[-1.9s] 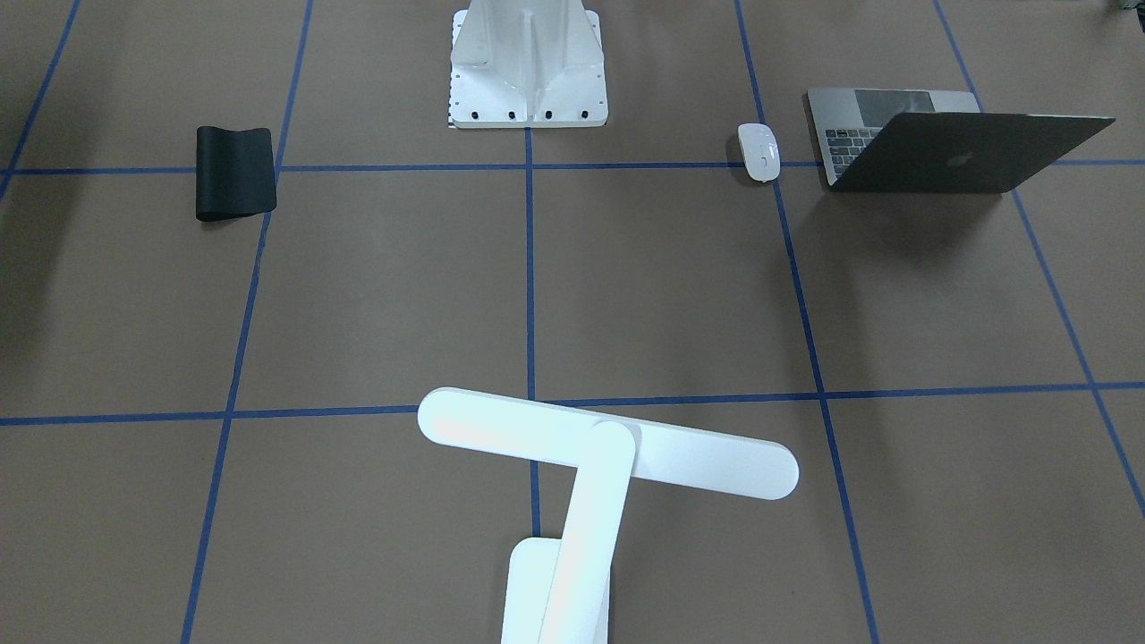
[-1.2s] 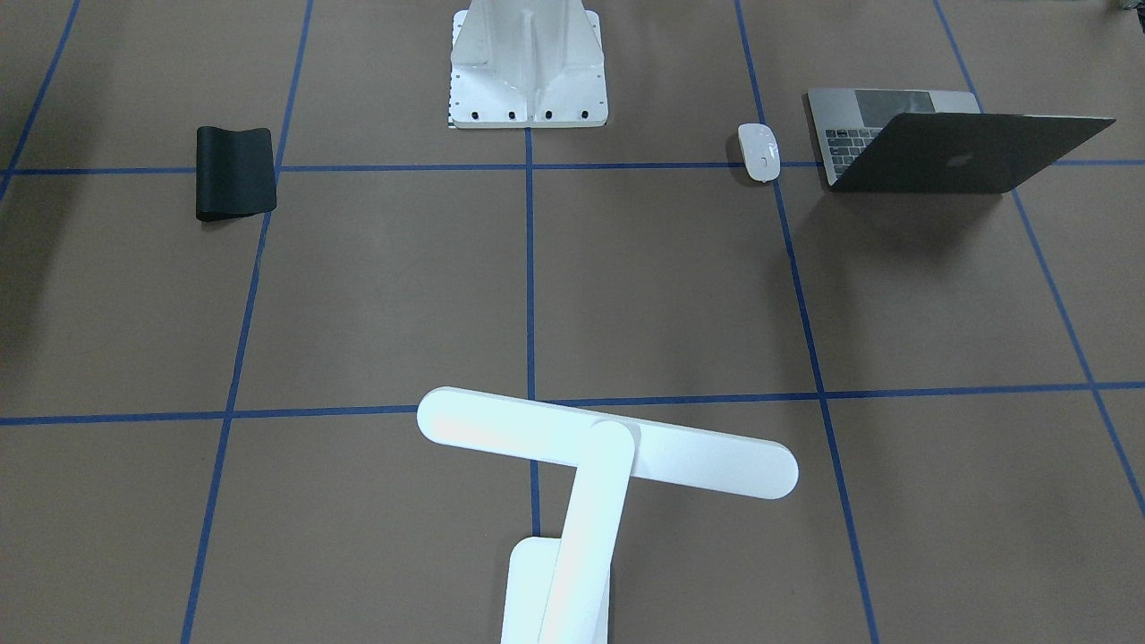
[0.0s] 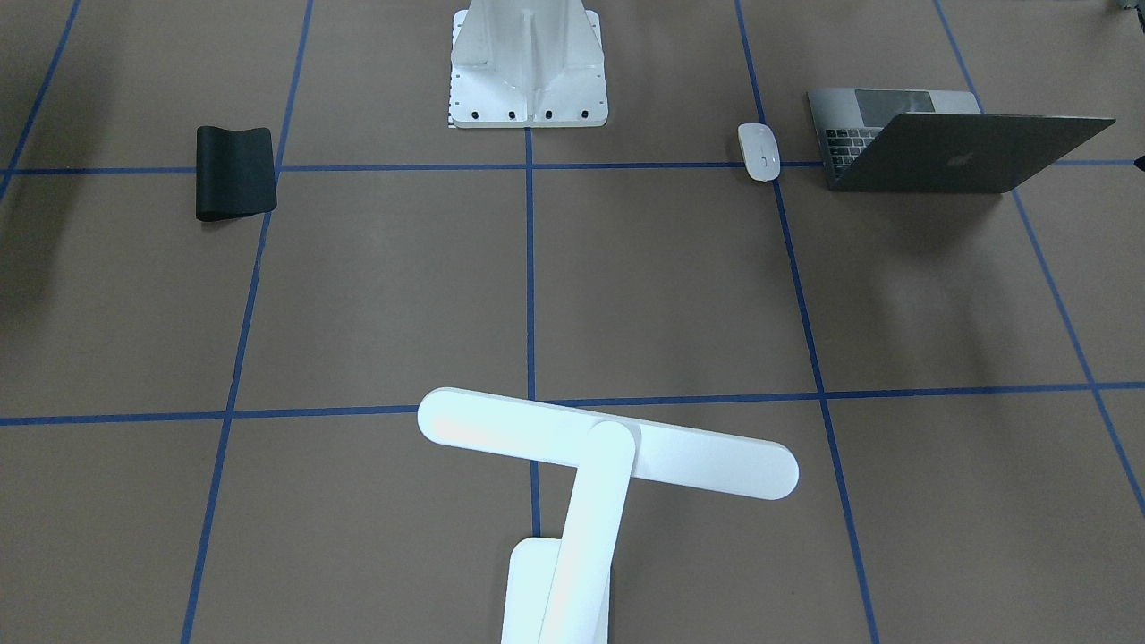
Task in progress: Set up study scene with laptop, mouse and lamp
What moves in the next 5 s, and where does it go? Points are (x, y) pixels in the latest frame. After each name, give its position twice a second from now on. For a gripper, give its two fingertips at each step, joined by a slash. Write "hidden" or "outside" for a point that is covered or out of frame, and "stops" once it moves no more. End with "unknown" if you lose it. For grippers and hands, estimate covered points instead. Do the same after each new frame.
grey laptop: (937, 145) (937, 145) (937, 145) (937, 145) (937, 145) (937, 145) (941, 142) (944, 140) (929, 148) (904, 166) (873, 189)
robot's left gripper: outside/(1140, 166) (1136, 112)/(1132, 153) (1098, 118)/(1101, 161) (1042, 120)/(1044, 164) (997, 117)/(1000, 162) (973, 117)/(975, 159) (963, 135)/(963, 143) (953, 123)/(953, 126) (931, 126)/(931, 129) (906, 152)/(905, 156) (874, 170)/(874, 174)

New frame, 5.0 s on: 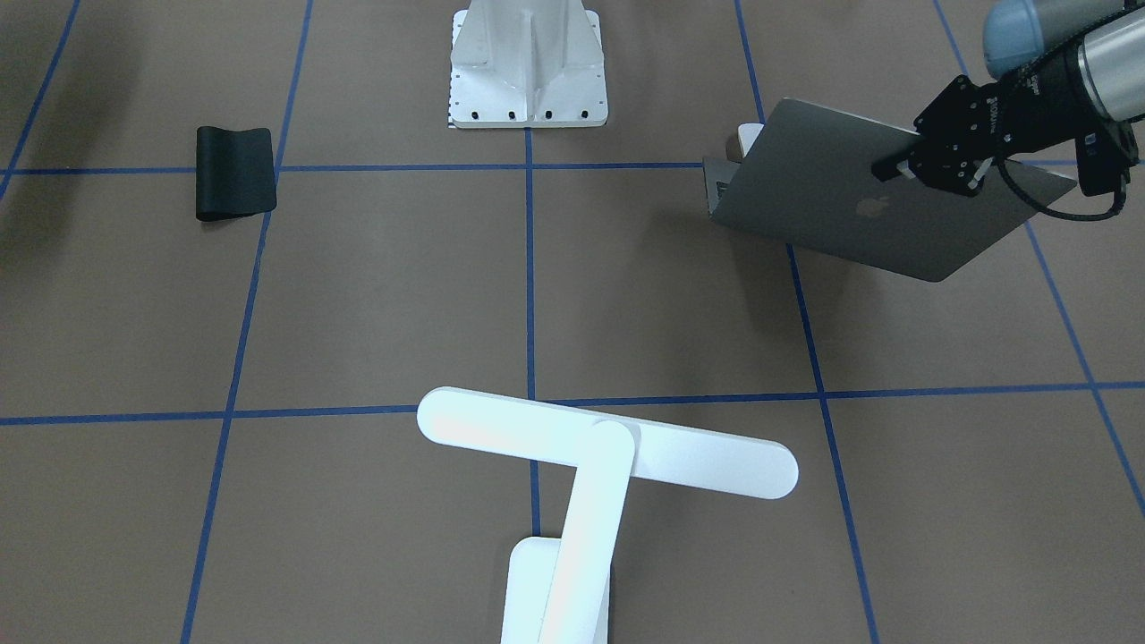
grey laptop: (873, 190) (832, 243) (762, 292) (693, 316) (626, 335) (603, 370) (583, 406) (567, 436) stops
robot's left gripper: (874, 171)/(874, 175) (832, 225)/(832, 230) (757, 273)/(757, 278) (680, 310)/(680, 316) (608, 319)/(608, 323) (556, 318)/(556, 322) (554, 384)/(554, 388) (551, 432)/(551, 436) (553, 437)/(553, 441) (554, 433)/(552, 440) (576, 414)/(566, 450)

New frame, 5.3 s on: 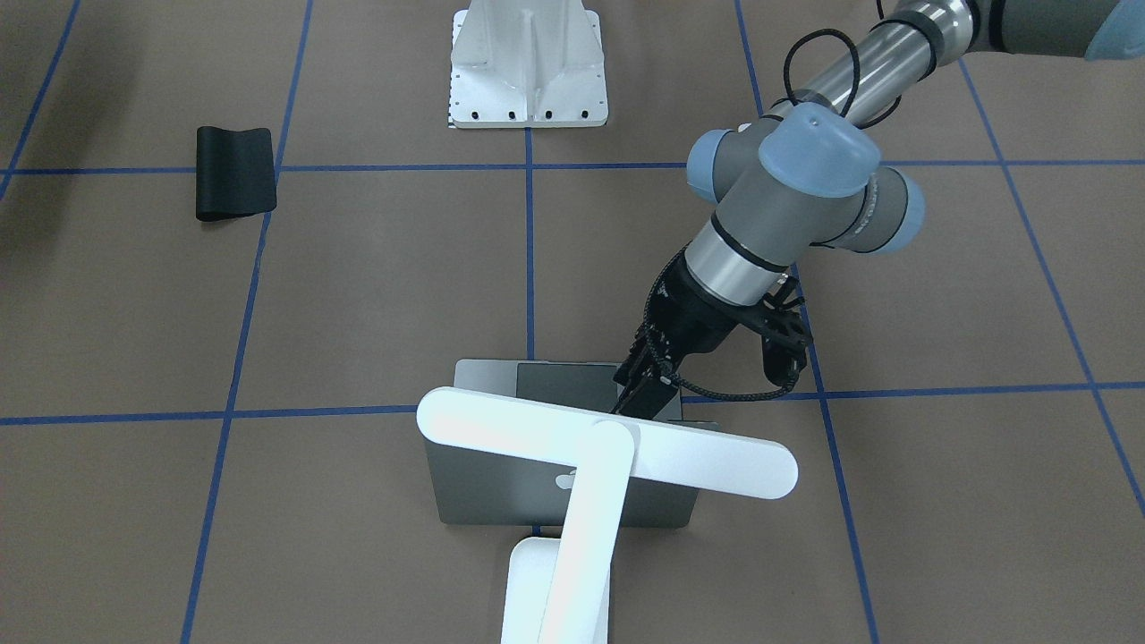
robot's left gripper: (616, 388)/(605, 431) (731, 338)/(723, 373) (880, 321)/(869, 348) (1008, 308)/(980, 322) (1114, 289)/(1072, 291) outside/(1106, 259) outside/(1111, 253) stops
robot's right gripper: outside outside outside outside outside (43, 193)/outside (128, 173)/(89, 196) (168, 167)/(129, 187) (204, 174)/(164, 194) (232, 176)/(189, 189) (244, 179)/(200, 190)

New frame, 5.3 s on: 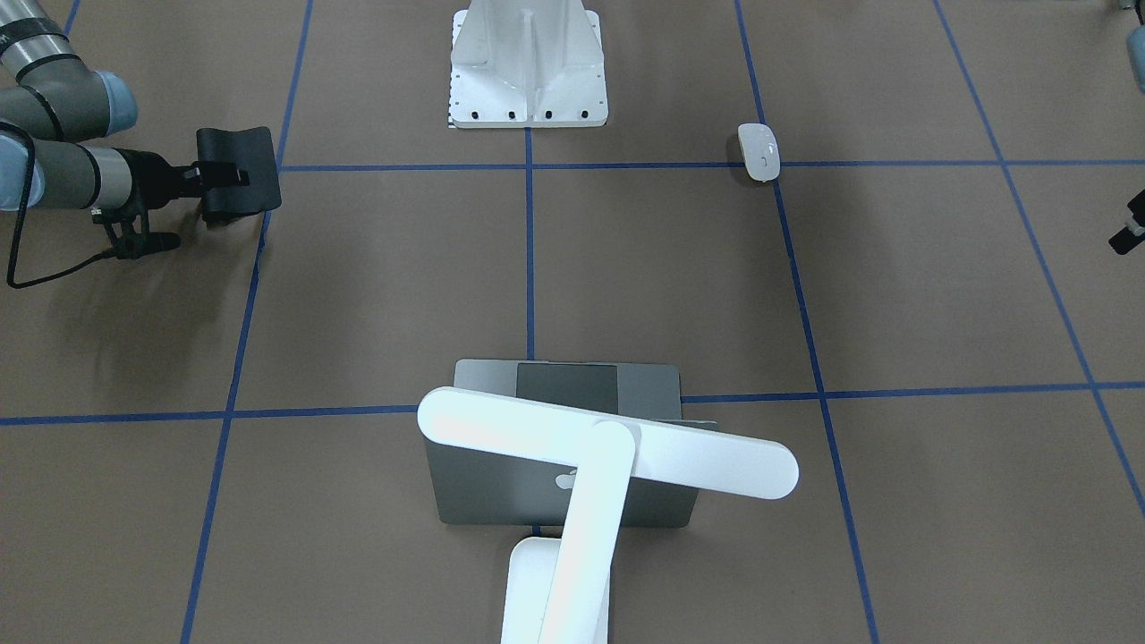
black mouse pad: (238, 172) (243, 170) (250, 169) (257, 166) (263, 173) (261, 214) (294, 260) (321, 298) (313, 309) (315, 318) (334, 353)
robot's right gripper: (244, 180)/(201, 191) (248, 181)/(205, 192) (237, 184)/(221, 188) (230, 184)/(230, 184) (230, 176)/(229, 177) (236, 209)/(235, 209) (269, 261)/(268, 261) (297, 289)/(296, 289) (286, 294)/(285, 294) (289, 300)/(287, 300) (307, 302)/(278, 305)

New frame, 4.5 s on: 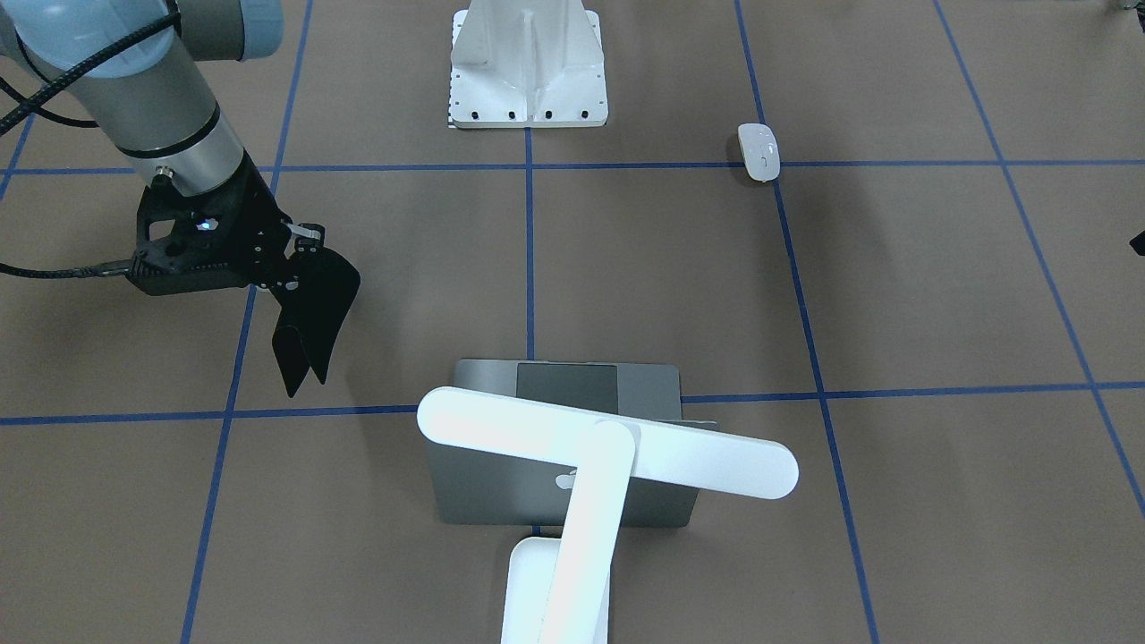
black mouse pad: (313, 315) (333, 351) (351, 383) stops
robot's left gripper: outside/(1138, 250) outside/(1138, 250) outside/(1138, 251) outside/(1122, 253) (1081, 244)/(1030, 243) (986, 213)/(936, 217) (886, 206)/(838, 213) (826, 190)/(777, 197) (799, 168)/(750, 174) (782, 154)/(734, 158) (770, 148)/(733, 151)
robot's right gripper: (288, 300)/(287, 300) (304, 303)/(280, 305) (330, 292)/(253, 300) (311, 291)/(229, 299) (253, 281)/(173, 289) (160, 256)/(79, 269) (102, 236)/(21, 254) (90, 229)/(11, 249) stops

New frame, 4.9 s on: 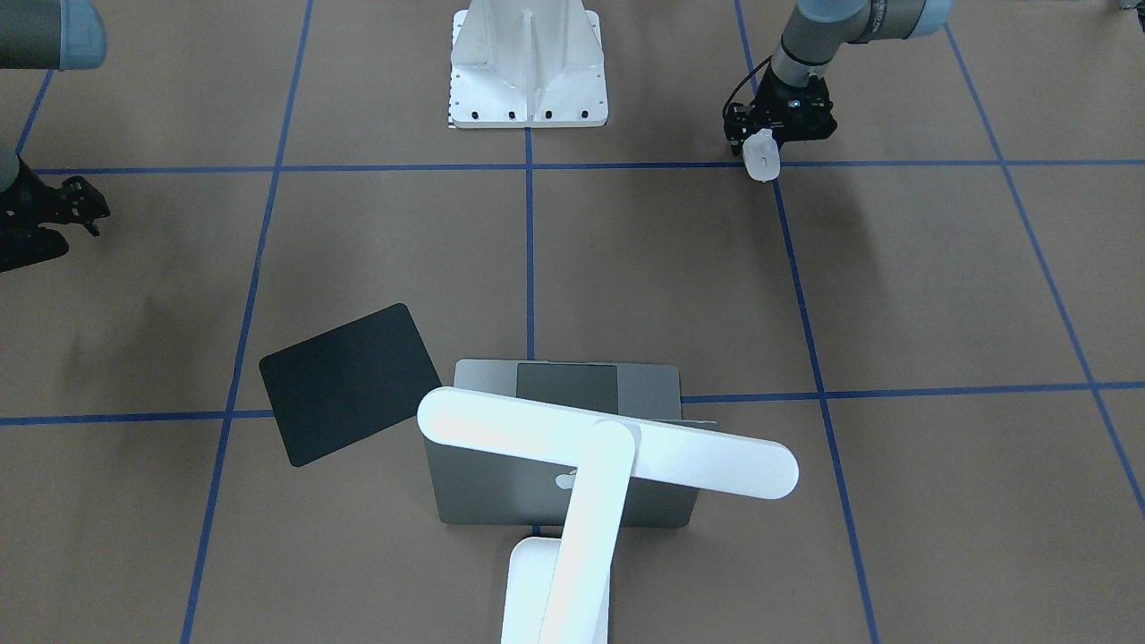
white computer mouse: (760, 154) (755, 149) (740, 147) (647, 168) (553, 196) (453, 251) (407, 291) (399, 320) (392, 346) stops
robot's left gripper: (775, 149)/(732, 152) (768, 141)/(735, 142) (749, 144)/(716, 143) (652, 162)/(614, 159) (569, 194)/(527, 191) (475, 245)/(430, 245) (413, 295)/(367, 296) (407, 316)/(362, 318) (410, 314)/(349, 316) (403, 292)/(332, 289) (480, 241)/(409, 237)
robot's right gripper: (90, 229)/(11, 249) (89, 231)/(10, 251) (65, 233)/outside outside outside outside outside outside outside outside outside

